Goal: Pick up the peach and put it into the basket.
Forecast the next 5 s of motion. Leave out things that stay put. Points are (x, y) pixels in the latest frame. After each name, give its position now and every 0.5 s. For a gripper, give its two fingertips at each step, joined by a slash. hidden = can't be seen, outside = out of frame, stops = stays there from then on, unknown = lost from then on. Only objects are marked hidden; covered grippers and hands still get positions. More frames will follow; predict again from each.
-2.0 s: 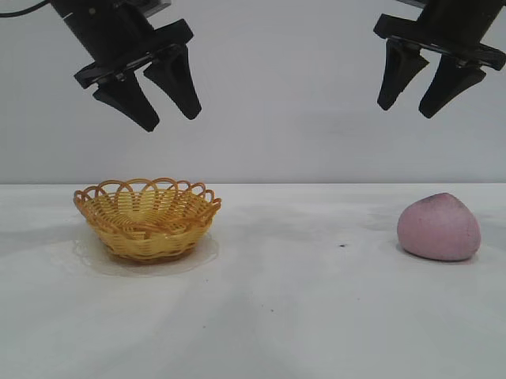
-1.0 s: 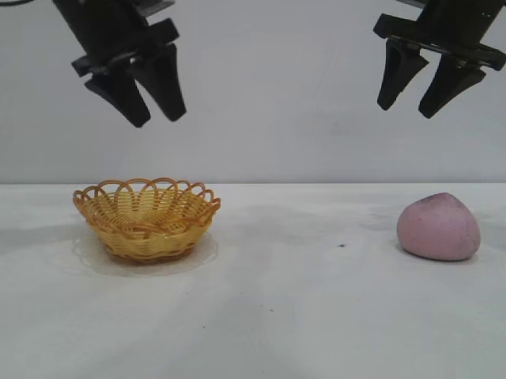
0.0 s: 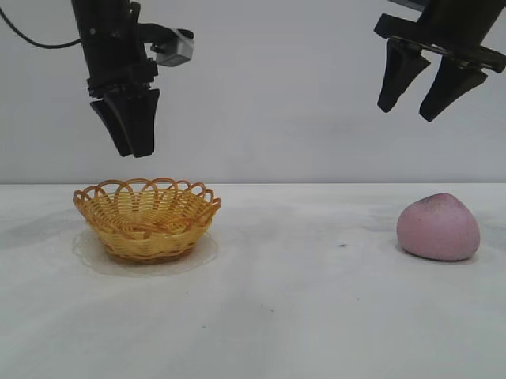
yellow wicker basket: (147, 220) (147, 220) (147, 220) (165, 206) (213, 163) (242, 171) (267, 182) (267, 209) (263, 225) stops
robot's left gripper: (135, 158)/(145, 160) (133, 179)/(143, 181) (131, 211)/(139, 213) (135, 197)/(135, 197) (173, 116)/(173, 116) (177, 140)/(177, 140) (202, 190)/(202, 190) (199, 226)/(203, 223) (180, 222)/(227, 194) (109, 139)/(144, 134) outside/(31, 123)

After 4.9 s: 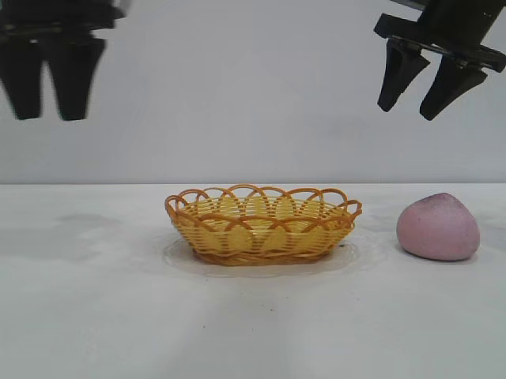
pink peach: (439, 228) (439, 228) (439, 228) (439, 228) (439, 228) (439, 228) (439, 228) (439, 228) (439, 228) (439, 228) (434, 210)
robot's left gripper: (28, 121)/(59, 123) outside outside stops
robot's right gripper: (386, 115)/(415, 122) (386, 115)/(415, 122) (386, 115)/(415, 122) (386, 115)/(415, 122) (386, 116)/(415, 123) (386, 118)/(415, 125) (397, 109)/(423, 117) (413, 105)/(440, 114) (425, 126)/(458, 127) (424, 169)/(455, 171) (440, 222)/(450, 222)

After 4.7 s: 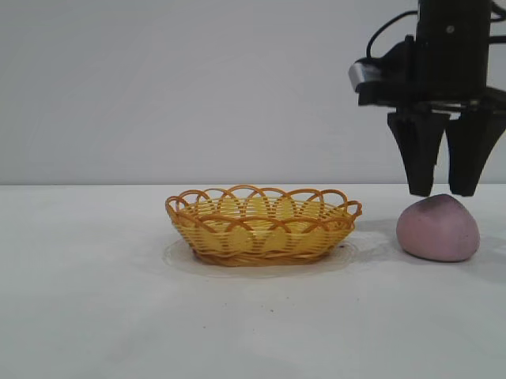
pink peach: (439, 228) (430, 195) (391, 157) (320, 152) (274, 201) (272, 206) (269, 211) stops
robot's right gripper: (426, 199)/(457, 200) (446, 216)/(446, 216) (393, 126)/(393, 126) (299, 125)/(299, 125) (277, 188)/(281, 188) (258, 194)/(287, 193) (293, 132)/(319, 130) (419, 127)/(447, 126) (476, 107)/outside outside outside

